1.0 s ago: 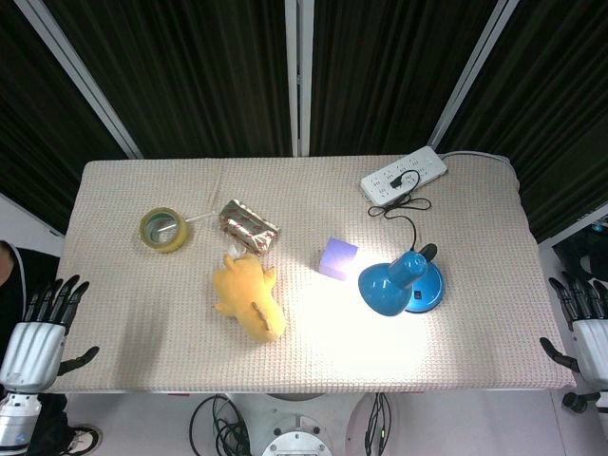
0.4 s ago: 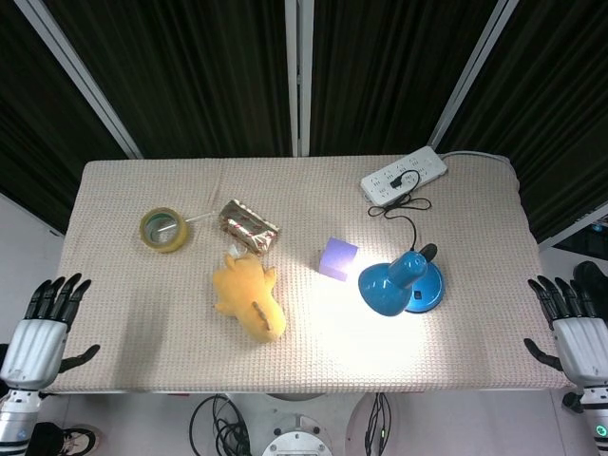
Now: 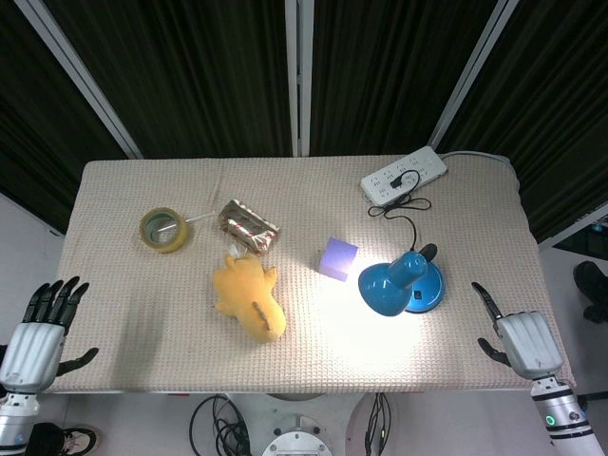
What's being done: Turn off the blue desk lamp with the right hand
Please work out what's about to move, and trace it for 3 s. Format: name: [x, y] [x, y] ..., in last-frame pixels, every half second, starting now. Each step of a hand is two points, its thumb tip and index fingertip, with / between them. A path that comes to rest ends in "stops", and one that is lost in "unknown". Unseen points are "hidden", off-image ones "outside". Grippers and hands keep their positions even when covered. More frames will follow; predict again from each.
right robot hand: [479, 339]/[473, 283] [441, 335]/[424, 297] [440, 329]/[425, 292] [437, 330]/[421, 293] [435, 330]/[417, 292] [451, 322]/[437, 282] [526, 331]/[530, 276]

